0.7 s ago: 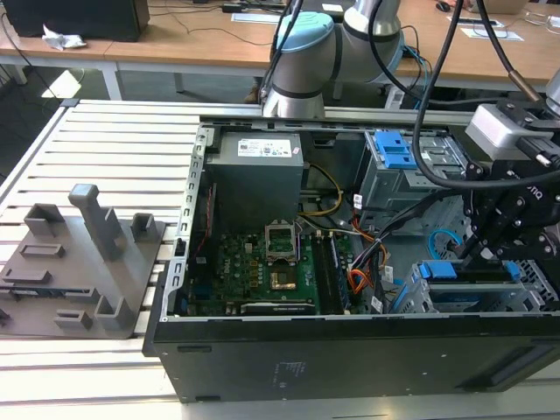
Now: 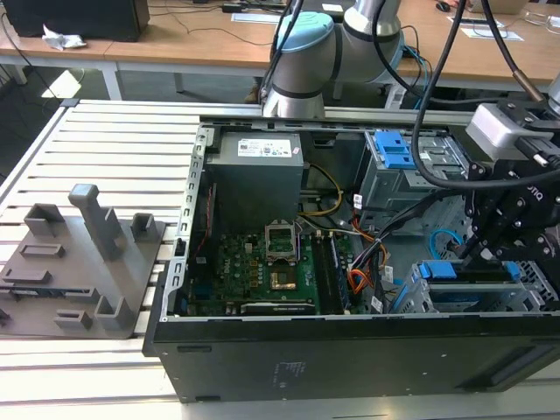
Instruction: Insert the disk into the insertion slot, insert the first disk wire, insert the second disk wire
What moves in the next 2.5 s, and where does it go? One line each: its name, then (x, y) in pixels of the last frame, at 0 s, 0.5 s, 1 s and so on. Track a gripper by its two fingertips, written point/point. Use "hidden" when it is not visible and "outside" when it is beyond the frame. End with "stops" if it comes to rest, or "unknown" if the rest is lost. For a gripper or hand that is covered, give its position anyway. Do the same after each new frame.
gripper: (467, 257)/(469, 261) (466, 256)/(468, 261) (465, 257)/(468, 261) (465, 257)/(468, 262) (467, 250)/(473, 260) (472, 249)/(472, 249)

